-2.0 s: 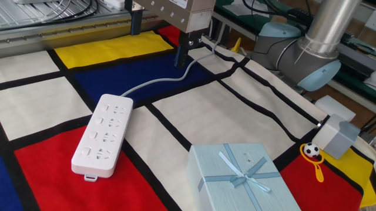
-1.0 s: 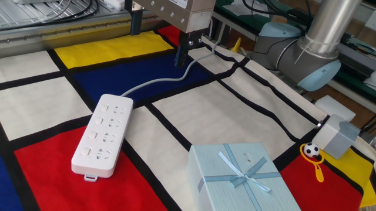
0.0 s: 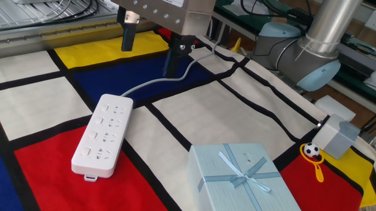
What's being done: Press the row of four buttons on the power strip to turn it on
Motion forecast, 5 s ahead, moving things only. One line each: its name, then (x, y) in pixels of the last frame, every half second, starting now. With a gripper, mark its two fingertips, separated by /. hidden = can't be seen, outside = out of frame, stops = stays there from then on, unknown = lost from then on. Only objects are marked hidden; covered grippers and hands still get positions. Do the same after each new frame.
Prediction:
gripper: (150, 63)/(145, 61) (157, 60)/(154, 58) (154, 56)/(150, 55) (153, 58)/(150, 56) (157, 62)/(153, 61) (157, 65)/(153, 63) (179, 64)/(175, 63) (186, 63)/(174, 60) (184, 63)/(173, 60) (187, 63)/(163, 56) (183, 62)/(159, 56)

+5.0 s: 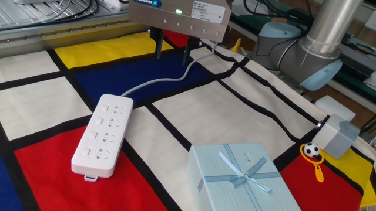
gripper: (183, 62)/(159, 56) (185, 65)/(160, 60) (165, 70)/(140, 65) (135, 80)/(109, 76) (112, 93)/(86, 88) (109, 102)/(84, 97) (108, 107)/(81, 101) (106, 109)/(80, 103) (104, 108)/(78, 103) (103, 111)/(78, 106) (102, 110)/(78, 105)

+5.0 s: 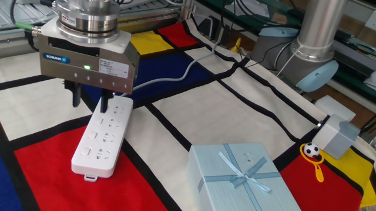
gripper: (101, 109)/(78, 104) (104, 113)/(68, 106) (111, 111)/(78, 105) (123, 112)/(93, 106) (121, 113)/(100, 110) (122, 119)/(100, 115) (134, 115)/(103, 108) (138, 110)/(108, 103) (135, 114)/(105, 107) stops

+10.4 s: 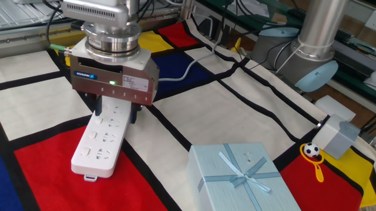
gripper: (131, 121)/(100, 114) (128, 125)/(97, 117) (129, 128)/(99, 120) (131, 129)/(100, 120) (131, 129)/(100, 120) (130, 130)/(100, 122) (131, 129)/(101, 121) (132, 127)/(101, 119) (130, 131)/(99, 123) (128, 132)/(96, 123) (128, 127)/(97, 118)

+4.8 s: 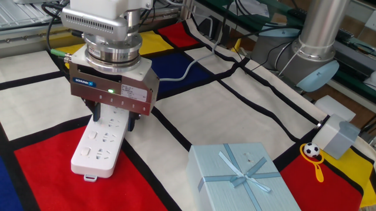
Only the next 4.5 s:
gripper: (129, 129)/(98, 120) (127, 127)/(96, 118) (127, 127)/(96, 118) (126, 132)/(94, 123) (122, 142)/(90, 132) (124, 144)/(91, 134) stops

